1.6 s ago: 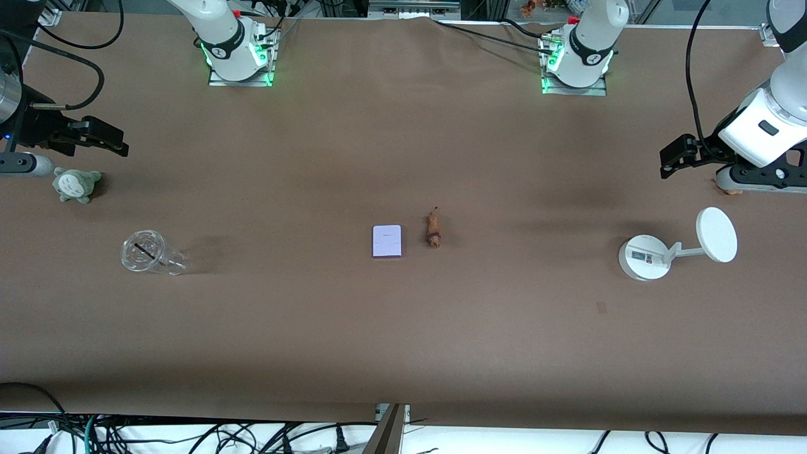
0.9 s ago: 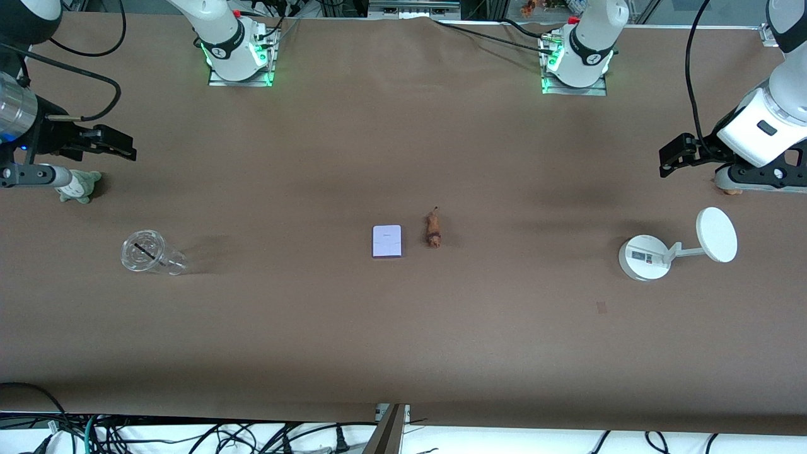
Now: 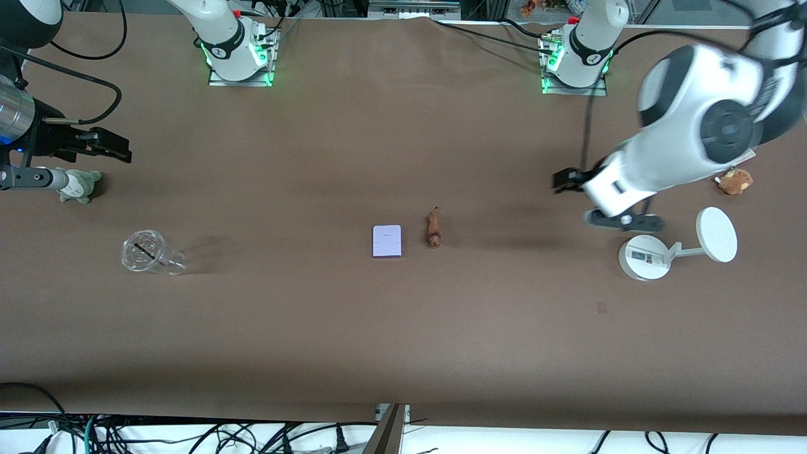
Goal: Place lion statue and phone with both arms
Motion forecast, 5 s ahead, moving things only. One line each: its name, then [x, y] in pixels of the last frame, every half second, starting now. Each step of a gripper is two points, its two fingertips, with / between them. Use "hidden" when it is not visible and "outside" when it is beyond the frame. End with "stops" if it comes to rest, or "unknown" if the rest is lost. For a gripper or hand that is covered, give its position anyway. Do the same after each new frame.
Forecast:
brown lion statue: [434, 228] hidden hidden hidden hidden hidden hidden hidden hidden hidden [595, 250]
robot's left gripper: [557, 188]/[598, 193] [459, 219]/[496, 218] [423, 226]/[456, 226] [425, 229]/[449, 229] [432, 235]/[445, 235] [530, 231]/[544, 230] [594, 244]/[608, 245] [595, 250]/[608, 251] [587, 249]/[604, 251] [582, 250]/[617, 256] [620, 232]/[665, 236]
robot's right gripper: [77, 158]/[128, 158] [72, 157]/[122, 159] [74, 156]/[124, 160] [75, 156]/[125, 160] [78, 158]/[128, 161] [89, 161]/[138, 163] [120, 167]/[167, 165] [196, 190]/[241, 190] [278, 220]/[319, 221] [326, 240]/[362, 239] [363, 251]/[398, 248]

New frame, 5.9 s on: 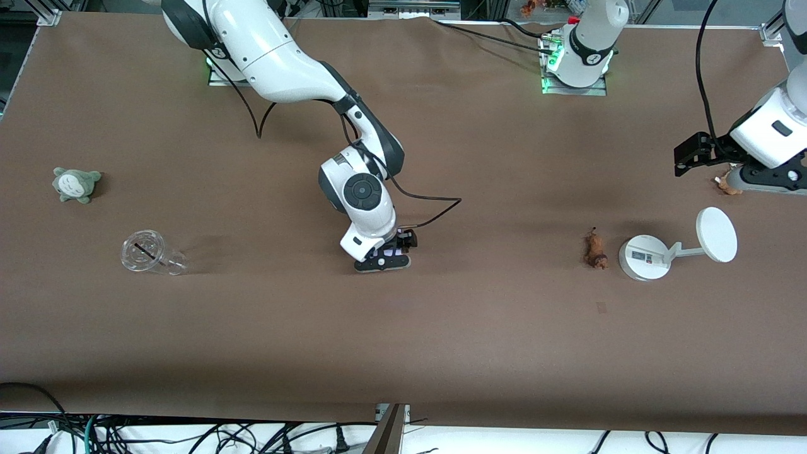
lavender folded phone: [387, 241] [387, 241] [386, 241] [362, 242] [333, 243] [251, 244] [206, 256] [215, 267] [216, 273] stops
robot's left gripper: [679, 172]/[732, 176] [675, 172]/[726, 177] [675, 171]/[727, 176] [677, 171]/[729, 175] [677, 171]/[728, 175] [671, 169]/[723, 174] [669, 169]/[721, 174] [669, 169]/[720, 174] [669, 166]/[720, 171] stops
robot's right gripper: [373, 253]/[405, 250] [372, 252]/[405, 249] [371, 251]/[403, 248] [367, 257]/[395, 255] [313, 252]/[346, 254] [226, 253]/[263, 255] [188, 267]/[222, 267] [201, 279]/[232, 277] [200, 283]/[229, 281] stops

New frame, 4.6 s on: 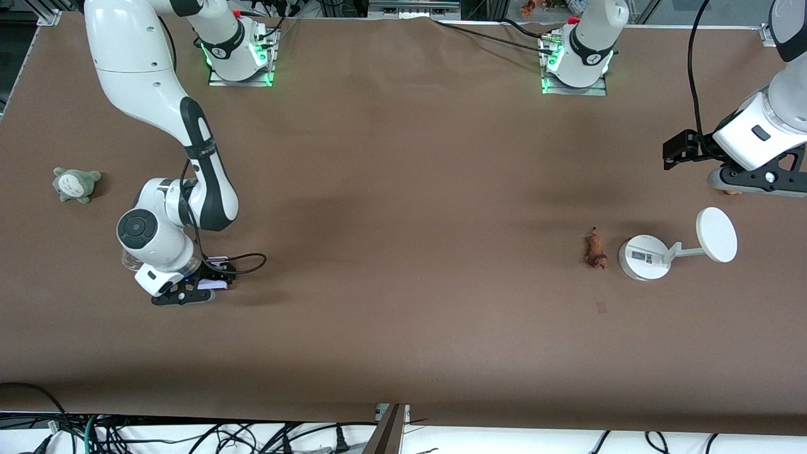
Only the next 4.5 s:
robot's right gripper: [198, 283]/[227, 281] [194, 283]/[224, 280] [201, 284]/[230, 280] [196, 284]/[230, 280] [192, 266]/[228, 260] [150, 216]/[192, 213] [108, 178]/[152, 181] [104, 166]/[148, 170] [74, 158]/[121, 162] [67, 144]/[115, 145]

